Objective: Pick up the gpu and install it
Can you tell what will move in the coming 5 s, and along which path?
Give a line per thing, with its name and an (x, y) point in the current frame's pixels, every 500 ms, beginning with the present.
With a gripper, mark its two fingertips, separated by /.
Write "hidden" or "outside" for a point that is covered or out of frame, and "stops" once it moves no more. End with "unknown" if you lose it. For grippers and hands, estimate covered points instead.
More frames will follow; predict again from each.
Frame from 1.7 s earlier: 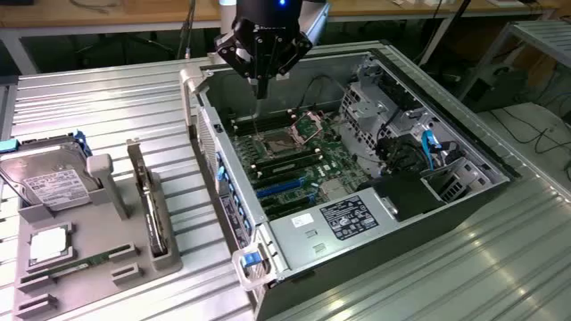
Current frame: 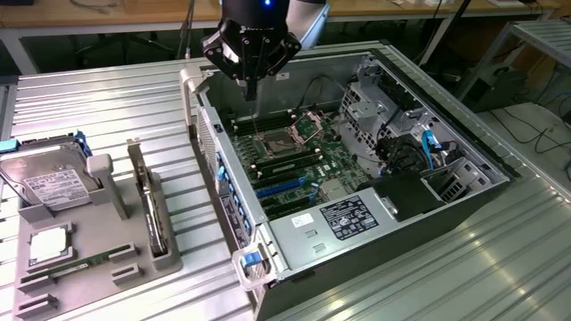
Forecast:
gripper: (250, 97)/(249, 97) (248, 97)/(247, 97) (246, 97)/(245, 98) (244, 98)/(244, 98) (242, 98)/(242, 98) (241, 98)/(240, 98) (239, 99)/(239, 99) (238, 99)/(237, 99) stops

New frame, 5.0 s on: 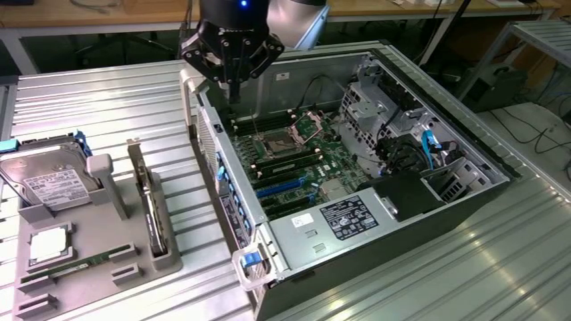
gripper: (234, 100)/(233, 100) (232, 100)/(232, 100) (231, 100)/(230, 100) (229, 100)/(229, 100) (228, 100)/(227, 101) (226, 101)/(226, 101) (225, 101)/(224, 101) (223, 101)/(223, 101) (221, 102)/(221, 102) stops

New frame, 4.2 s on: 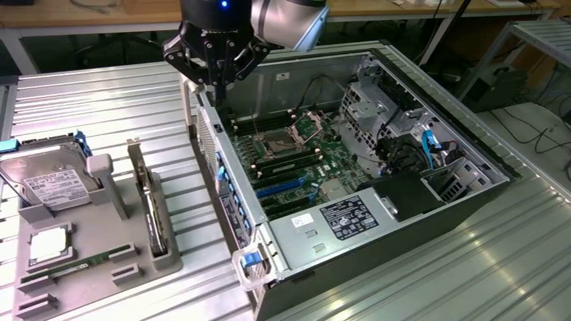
gripper: (220, 102)/(220, 102) (219, 102)/(218, 102) (217, 102)/(217, 102) (216, 103)/(215, 103) (214, 103)/(214, 103) (212, 103)/(212, 103) (211, 103)/(210, 103) (208, 104)/(208, 104) (207, 104)/(206, 104) stops

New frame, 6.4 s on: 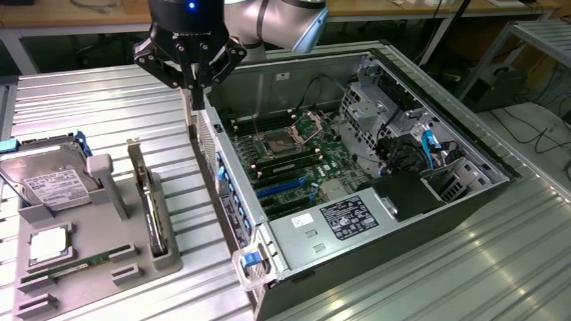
gripper: (199, 106)/(199, 106) (197, 106)/(197, 106) (195, 106)/(195, 106) (194, 107)/(193, 107) (192, 107)/(191, 107) (188, 107)/(188, 107) (184, 108)/(183, 108) (180, 109)/(179, 109) (177, 109)/(177, 109) (174, 110)/(173, 110) (171, 110)/(171, 110)

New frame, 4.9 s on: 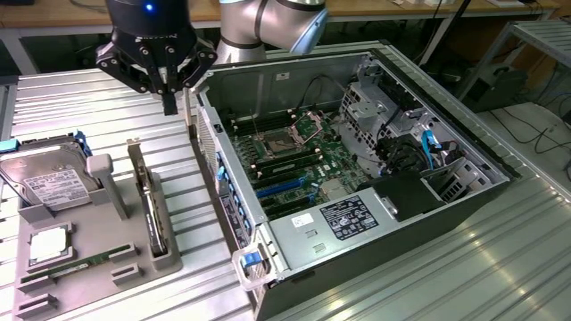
gripper: (172, 110)/(171, 110) (170, 111)/(169, 111) (167, 111)/(167, 111) (164, 112)/(163, 112) (157, 113)/(156, 113) (150, 115)/(149, 115) (143, 116)/(143, 116) (136, 117)/(135, 118) (128, 119)/(127, 119) stops

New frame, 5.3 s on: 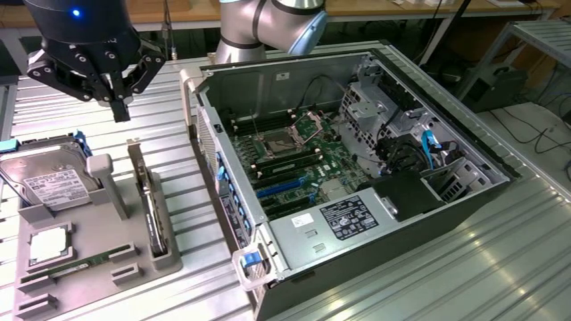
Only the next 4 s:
gripper: (123, 116)/(122, 116) (122, 116)/(122, 116) (122, 116)/(122, 116) (122, 116)/(122, 116) (130, 115)/(113, 118) (140, 112)/(102, 119) (145, 110)/(96, 119) (145, 113)/(97, 122) (147, 117)/(98, 127)

